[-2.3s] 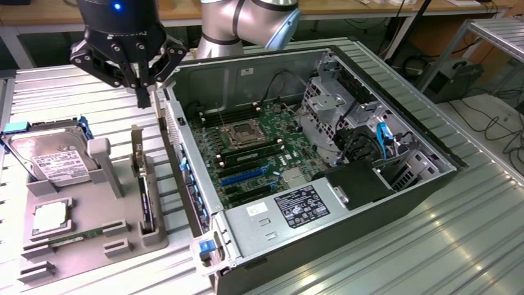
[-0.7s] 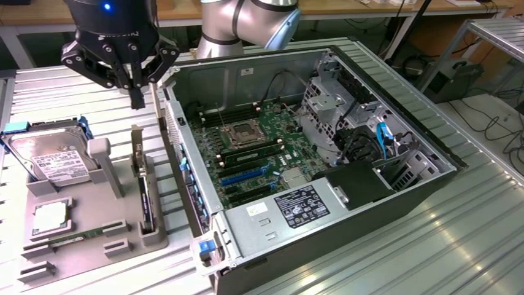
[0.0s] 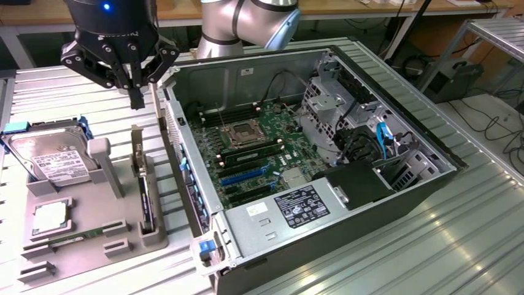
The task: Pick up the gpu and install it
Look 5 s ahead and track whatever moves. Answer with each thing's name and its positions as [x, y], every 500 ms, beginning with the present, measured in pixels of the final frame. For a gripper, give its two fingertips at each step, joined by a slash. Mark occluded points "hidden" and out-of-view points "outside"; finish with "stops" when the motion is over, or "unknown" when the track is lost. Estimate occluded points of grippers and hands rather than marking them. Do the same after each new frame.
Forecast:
gripper: [138, 104]/[138, 104] [139, 105]/[138, 105] [139, 106]/[139, 106] [139, 108]/[139, 108] [140, 110]/[140, 110] [141, 112]/[140, 112] [141, 114]/[141, 114] [142, 116]/[141, 116] [142, 117]/[141, 117] stops

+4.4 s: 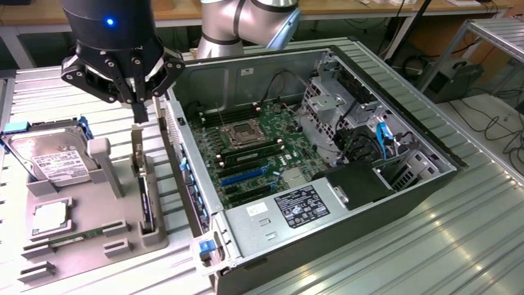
gripper: [142, 118]/[142, 118] [143, 120]/[142, 120] [143, 121]/[143, 121] [143, 123]/[143, 123] [144, 124]/[143, 124] [144, 125]/[144, 125] [144, 126]/[144, 126] [145, 127]/[144, 127] stops

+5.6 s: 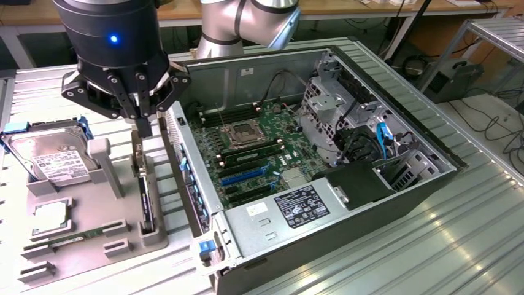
gripper: [146, 132]/[146, 132] [146, 133]/[146, 133] [148, 140]/[148, 140] [150, 148]/[150, 148] [152, 155]/[152, 155] [168, 151]/[135, 158] [168, 151]/[135, 158] [168, 151]/[134, 158] [165, 152]/[132, 159] [162, 153]/[129, 159] [157, 154]/[123, 161]

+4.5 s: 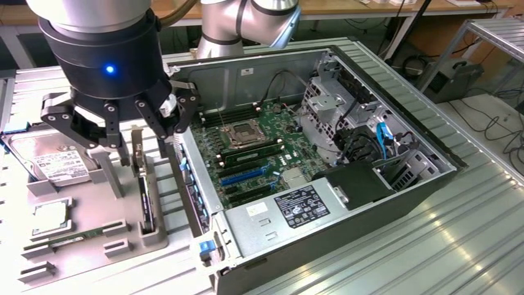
gripper: [162, 153]/[129, 159] [157, 154]/[123, 161] [156, 155]/[122, 162] [155, 155]/[121, 162] [153, 156]/[119, 162] [152, 156]/[118, 163] [151, 156]/[117, 163] [150, 157]/[116, 163] stops

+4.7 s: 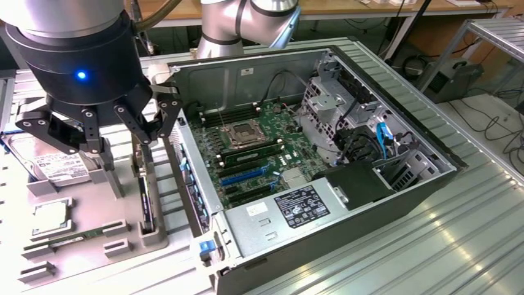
gripper: [147, 157]/[113, 164] [146, 158]/[112, 165] [145, 158]/[110, 165] [142, 159]/[107, 166] [140, 160]/[105, 167] [139, 160]/[104, 167] [137, 161]/[102, 168] [136, 161]/[101, 168] stops

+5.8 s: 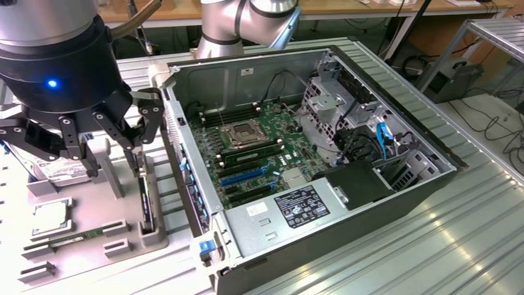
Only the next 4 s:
gripper: [132, 163]/[96, 170] [131, 164]/[95, 171] [129, 164]/[93, 171] [128, 165]/[92, 172] [126, 165]/[90, 172] [125, 166]/[89, 173] [123, 166]/[87, 173] [121, 167]/[85, 174] [120, 167]/[83, 175]

